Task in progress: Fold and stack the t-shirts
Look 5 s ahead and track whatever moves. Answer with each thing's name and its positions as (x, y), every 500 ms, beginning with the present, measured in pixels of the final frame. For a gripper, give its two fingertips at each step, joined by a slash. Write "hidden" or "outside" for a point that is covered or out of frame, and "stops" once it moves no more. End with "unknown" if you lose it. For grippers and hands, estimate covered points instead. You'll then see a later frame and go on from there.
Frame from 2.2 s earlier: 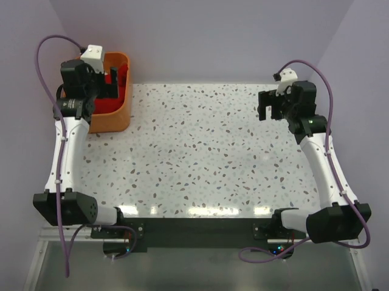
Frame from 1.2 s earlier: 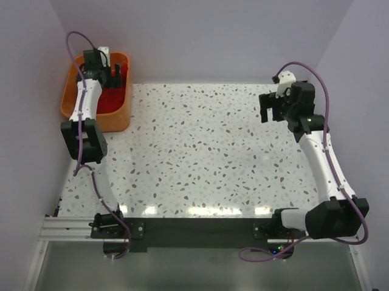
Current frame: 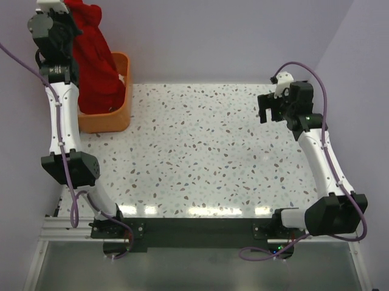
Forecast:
red t-shirt: (94, 64) (151, 53) (198, 106) (202, 139) (202, 139) (206, 139) (209, 141) (206, 146) stops
robot's left gripper: (68, 9)/(69, 9) outside (116, 52)/(138, 53) (146, 108)/(162, 118) (173, 136)/(183, 150) (196, 146)/(201, 162) (170, 137)/(170, 137) (146, 144)/(151, 153) (173, 161)/(173, 178) (183, 182)/(179, 199) (183, 190)/(183, 191)
robot's right gripper: (260, 113)/(281, 107) (262, 111)/(284, 106) (267, 116)/(290, 110) (257, 144)/(273, 137) (249, 147)/(262, 142) (256, 144)/(256, 144) (268, 149)/(268, 149) (269, 156)/(270, 156) (272, 152)/(281, 147) (272, 154)/(279, 150) (271, 155)/(279, 149)

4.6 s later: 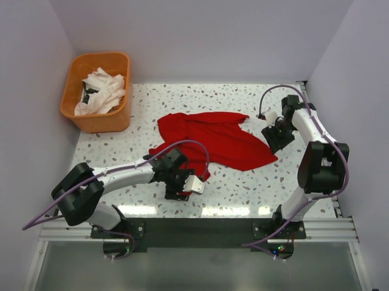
red t-shirt: (208, 147) (207, 145) (206, 144) (206, 143) (205, 143) (203, 139) (209, 103) (214, 86) (216, 113) (215, 83) (216, 42)
robot's left gripper: (185, 184)/(180, 200) (175, 187)/(175, 187) (155, 160)/(155, 160) (150, 144)/(150, 144) (150, 143)/(150, 143) (150, 137)/(150, 137) (143, 78)/(143, 78) (106, 36)/(106, 36) (55, 55)/(55, 55) (123, 66)/(123, 66) outside
robot's right gripper: (272, 154)/(279, 149) (270, 156)/(279, 148) (265, 165)/(269, 150) (260, 165)/(260, 158) (259, 174)/(258, 166) (259, 161)/(259, 161) (274, 81)/(274, 81) (317, 36)/(317, 36) (384, 40)/(384, 40) (300, 66)/(300, 66) (308, 3)/(308, 3)

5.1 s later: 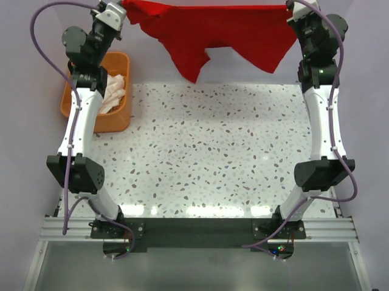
red t-shirt: (219, 33) (201, 84) (202, 106) (204, 125) (205, 129) (207, 133) (208, 141) (208, 146) (208, 152) stops
robot's left gripper: (122, 3)/(123, 3) (147, 105)/(148, 106) (148, 103)/(149, 103) (151, 163)/(148, 179) (161, 147)/(162, 155) (158, 154)/(160, 160) (167, 170)/(166, 175) (158, 151)/(160, 155) (155, 173)/(157, 176) (175, 99)/(178, 103) (172, 109)/(174, 110)
robot's right gripper: (306, 8)/(306, 8) (269, 99)/(269, 99) (277, 100)/(277, 100) (277, 168)/(278, 150) (271, 146)/(273, 141) (269, 155)/(272, 152) (276, 157)/(278, 154) (271, 152)/(273, 150) (274, 165)/(275, 163) (267, 111)/(270, 110) (263, 119)/(265, 118)

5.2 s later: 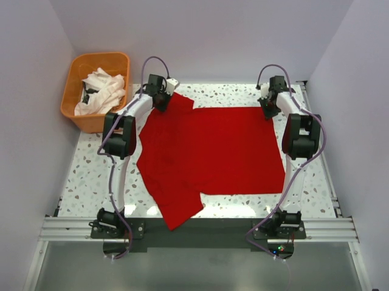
red t-shirt: (207, 153) (205, 152) (205, 152) (205, 152) (205, 152) (205, 152) (205, 152) (205, 151) (205, 149) (205, 155) (205, 162)
robot's left gripper: (164, 107)/(166, 109) (161, 97)/(171, 103) (161, 91)/(173, 97) (160, 90)/(171, 96) (157, 84)/(170, 89) (158, 91)/(169, 95) (168, 94)/(169, 94) (164, 88)/(164, 88) (158, 84)/(158, 84) (153, 104)/(153, 104) (155, 129)/(155, 129)
robot's right gripper: (266, 119)/(267, 118) (261, 111)/(269, 110) (261, 105)/(269, 104) (262, 106)/(270, 106) (265, 107)/(265, 107) (265, 107)/(265, 107) (264, 107)/(264, 107) (264, 105)/(264, 105) (267, 100)/(267, 100) (270, 112)/(270, 112) (272, 125)/(272, 125)

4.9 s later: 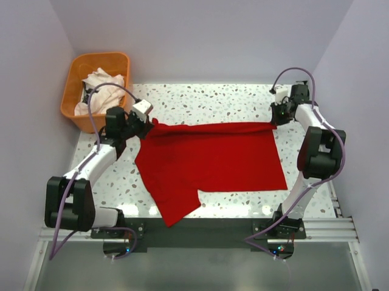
robot's left gripper: (153, 125)/(153, 125) (151, 137)/(151, 137) (151, 134)/(151, 134) (154, 137)/(158, 144) (164, 133)/(169, 140) (170, 137)/(175, 145) (175, 138)/(178, 143) (179, 145)/(180, 146) (183, 149)/(185, 155) (176, 130)/(180, 137) (179, 137)/(180, 141)
robot's right gripper: (272, 123)/(272, 123) (271, 132)/(271, 132) (272, 131)/(272, 131) (270, 134)/(278, 129) (263, 133)/(269, 128) (263, 137)/(266, 133) (264, 144)/(266, 142) (267, 146)/(268, 144) (269, 149)/(271, 145) (269, 146)/(271, 141) (269, 146)/(272, 141)

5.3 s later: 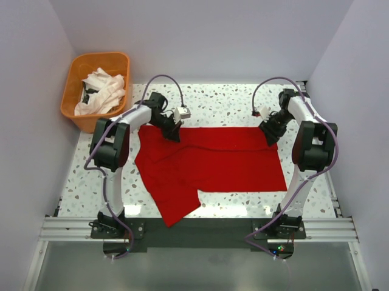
red t-shirt: (205, 164) (205, 165) (205, 165) (204, 165) (202, 158) (201, 148) stops
robot's left gripper: (180, 141)/(180, 141) (185, 157)/(185, 157) (182, 151)/(183, 156) (158, 132)/(162, 135) (150, 132)/(154, 134) (151, 114)/(160, 119) (154, 126)/(161, 141) (155, 154)/(159, 168) (156, 158)/(160, 172) (160, 174)/(161, 190) (163, 186)/(162, 200)
robot's right gripper: (269, 146)/(272, 141) (269, 146)/(272, 141) (268, 145)/(271, 141) (262, 135)/(266, 132) (266, 137)/(270, 133) (262, 125)/(270, 119) (265, 142)/(271, 131) (272, 178)/(274, 171) (273, 176)/(274, 169) (274, 172)/(274, 172) (274, 171)/(274, 171)

